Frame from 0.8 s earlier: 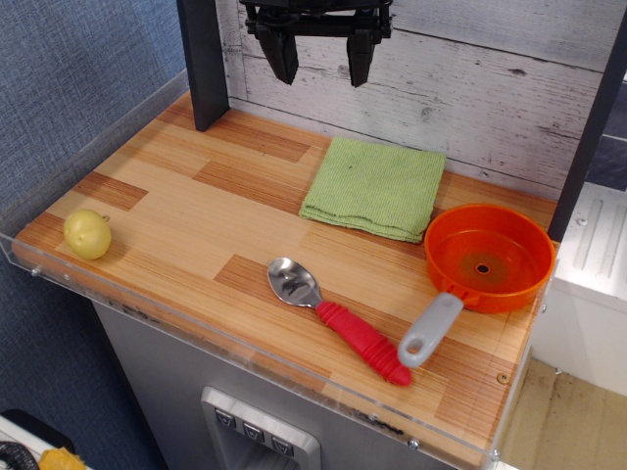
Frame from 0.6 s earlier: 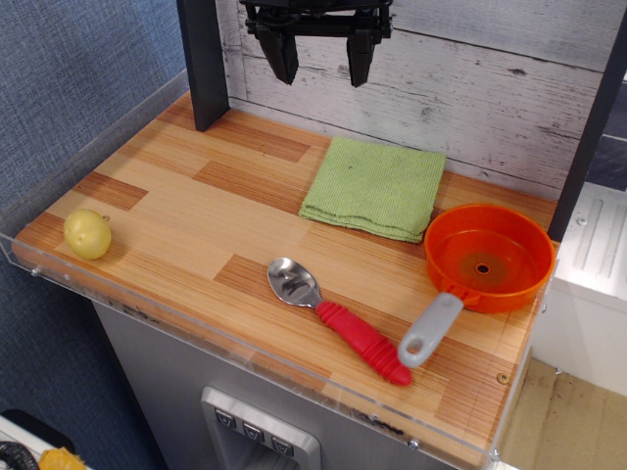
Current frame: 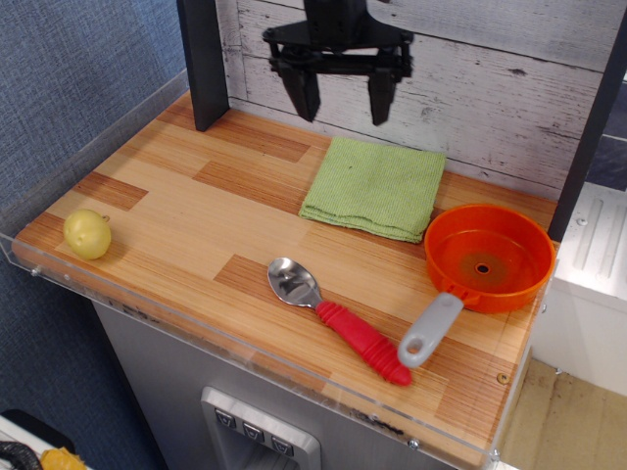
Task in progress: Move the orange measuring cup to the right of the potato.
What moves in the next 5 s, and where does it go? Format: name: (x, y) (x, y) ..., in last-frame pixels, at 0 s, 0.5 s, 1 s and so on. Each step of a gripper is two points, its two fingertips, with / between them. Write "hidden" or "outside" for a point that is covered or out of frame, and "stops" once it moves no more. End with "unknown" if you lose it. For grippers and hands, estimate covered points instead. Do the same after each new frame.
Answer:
orange measuring cup with gray handle: (480, 270) (480, 270) (480, 270) (480, 270) (481, 270) (479, 274) (484, 256) (442, 227) (344, 207) (248, 199) (216, 210)
black robot gripper: (310, 121)/(378, 124) (363, 157)/(434, 170) (399, 211)/(469, 232) (402, 251)/(468, 275) (416, 260)/(455, 273) (419, 261)/(440, 265) (420, 244)/(441, 246) (376, 216)/(396, 216) (282, 205)/(300, 204) (190, 204)/(207, 202) (161, 216)/(178, 213)

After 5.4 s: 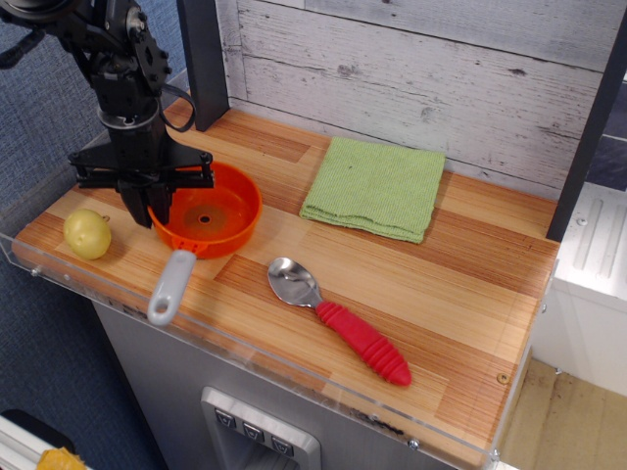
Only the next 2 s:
orange measuring cup with gray handle: (200, 221) (196, 216) (186, 216) stops
yellow toy potato: (87, 234) (87, 234) (81, 236) (88, 234) (109, 225)
black robot gripper: (148, 227)/(165, 224) (142, 222)/(162, 220) (114, 219)/(162, 218) (111, 182)/(179, 186) (136, 147)/(211, 156)

